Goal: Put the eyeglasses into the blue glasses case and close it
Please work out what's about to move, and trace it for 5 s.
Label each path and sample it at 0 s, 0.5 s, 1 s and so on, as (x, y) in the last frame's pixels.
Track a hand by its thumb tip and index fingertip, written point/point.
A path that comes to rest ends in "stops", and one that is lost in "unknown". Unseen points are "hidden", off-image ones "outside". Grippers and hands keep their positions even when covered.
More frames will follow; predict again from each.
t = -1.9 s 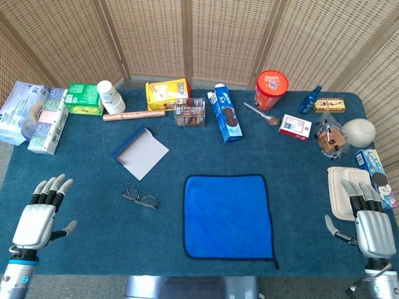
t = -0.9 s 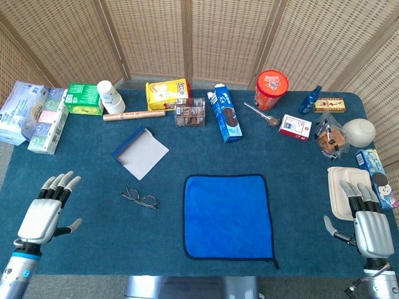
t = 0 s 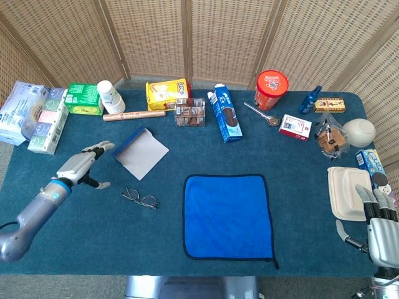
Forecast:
blue glasses case: (140, 153) (140, 153) (140, 153) (142, 153) (147, 156) (151, 161) (147, 169) (142, 175) (140, 178) stops
left robot hand: (110, 184)/(114, 145) (128, 167)/(130, 133) (136, 161)/(136, 129) (146, 155)/(145, 124) (156, 156)/(156, 124) (170, 161)/(173, 128) (169, 172)/(175, 139) (164, 178)/(170, 144) (154, 170)/(161, 139) (134, 187)/(140, 169) (133, 204)/(137, 188)
right robot hand: (338, 221)/(357, 186) (345, 222)/(367, 188) (351, 225)/(374, 191) (357, 227)/(381, 194) (362, 230)/(387, 197) (364, 232)/(391, 199) (365, 234)/(393, 201) (365, 235)/(392, 201) (361, 233)/(386, 199) (351, 228)/(374, 194) (354, 230)/(378, 195)

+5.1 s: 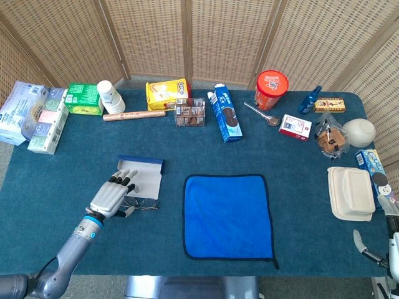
thin-framed eyeglasses: (139, 204) (139, 204) (139, 205) (137, 209) (133, 213) (131, 199) (135, 182) (138, 174) (137, 175) (138, 173) (135, 178)
left robot hand: (133, 207)/(137, 191) (139, 211)/(141, 191) (142, 211)/(144, 194) (141, 213)/(143, 203) (138, 214)/(139, 208) (137, 199)/(137, 194) (139, 185)/(142, 173) (142, 179)/(146, 164) (141, 179)/(145, 164) (141, 178)/(150, 145) (136, 181)/(147, 147)
right robot hand: (355, 230)/(380, 196) (362, 233)/(388, 200) (366, 235)/(393, 202) (372, 237)/(398, 204) (373, 237)/(398, 205) (375, 238)/(398, 206) stops

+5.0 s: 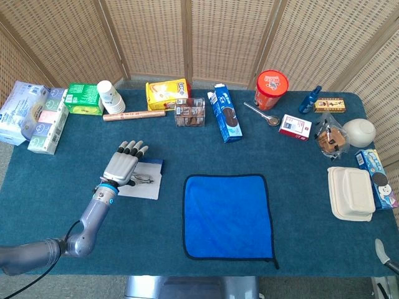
thin-framed eyeglasses: (135, 178) (134, 180) (134, 181) (136, 179) (139, 173) (141, 170) (141, 168) (142, 166) (143, 166) (143, 166) (142, 169)
left robot hand: (136, 181)/(147, 147) (135, 184)/(146, 149) (135, 186)/(145, 152) (136, 182)/(146, 149) (140, 172)/(151, 140) (140, 172)/(150, 139) (134, 172)/(145, 138) (136, 170)/(147, 136) (141, 177)/(152, 142) (145, 185)/(156, 151) (146, 192)/(158, 159)

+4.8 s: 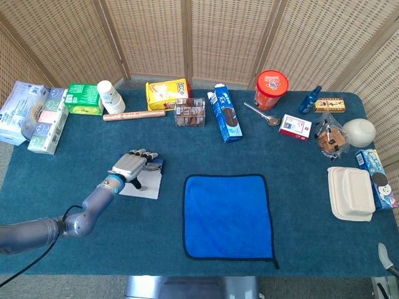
blue glasses case: (140, 178) (137, 185) (132, 200) (127, 214) (124, 229) (121, 240) (118, 249) (115, 255) (113, 260) stops
thin-framed eyeglasses: (143, 166) (142, 174) (136, 189) (131, 203) (128, 217) (125, 228) (122, 237) (119, 243) (117, 247) stops
left robot hand: (147, 188)/(158, 155) (146, 198)/(158, 164) (140, 213)/(153, 178) (133, 228)/(147, 192) (130, 244)/(144, 205) (127, 255)/(142, 216) (123, 264)/(138, 223) (120, 270)/(134, 229) (117, 273)/(129, 231) (113, 268)/(123, 225) (99, 282)/(110, 240)
right robot hand: (380, 244)/(398, 211) (382, 245)/(398, 212) (380, 244)/(398, 211) (376, 244)/(398, 209) (369, 241)/(398, 206) (368, 241)/(397, 205) (368, 241)/(397, 205) (366, 240)/(394, 204) (365, 240)/(392, 204) (361, 240)/(387, 202) (345, 233)/(369, 194)

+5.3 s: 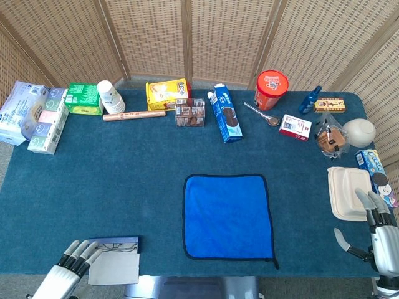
blue glasses case: (113, 260) (113, 260) (113, 260) (113, 260) (114, 260) (114, 260) (114, 259) (114, 259) (115, 258) (117, 254) (117, 252)
left robot hand: (89, 295)/(102, 250) (80, 298)/(92, 257) (78, 297)/(90, 259) (82, 292)/(93, 261) (87, 288)/(98, 259) (90, 285)/(104, 255) (93, 284)/(107, 255) (95, 283)/(109, 254) (94, 282)/(107, 253) (95, 277)/(106, 249) (98, 272)/(104, 246)
right robot hand: (335, 229)/(357, 189) (334, 230)/(353, 189) (338, 234)/(357, 192) (348, 240)/(369, 197) (361, 243)/(383, 201) (373, 247)/(396, 206) (378, 249)/(398, 209) (382, 253)/(398, 212) (384, 255)/(398, 215) (386, 256)/(398, 217) (388, 258)/(398, 218)

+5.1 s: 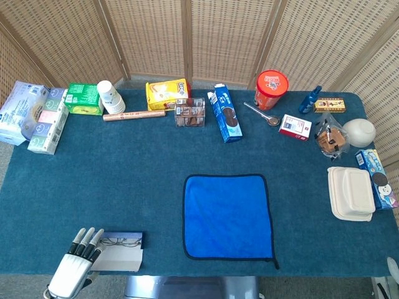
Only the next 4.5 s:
blue glasses case: (117, 251) (117, 251) (117, 248) (120, 248) (119, 242) (115, 235) (110, 227) (106, 227) (100, 227) (98, 223)
thin-framed eyeglasses: (120, 242) (120, 242) (120, 241) (123, 237) (123, 233) (118, 227) (113, 219) (109, 220) (103, 220) (100, 220)
left robot hand: (99, 271)/(104, 245) (100, 271)/(102, 249) (102, 266)/(102, 249) (101, 268)/(103, 248) (101, 262)/(102, 243) (101, 255)/(100, 236) (101, 247)/(97, 230) (98, 248)/(93, 231) (91, 246)/(85, 230) (86, 241)/(81, 217)
right robot hand: (388, 258)/(398, 219) (389, 257)/(398, 219) (391, 258)/(398, 219) (392, 259)/(398, 220) (394, 260)/(398, 221) (395, 260)/(398, 221) (397, 260)/(398, 222) (396, 260)/(398, 221) (397, 260)/(398, 222) outside

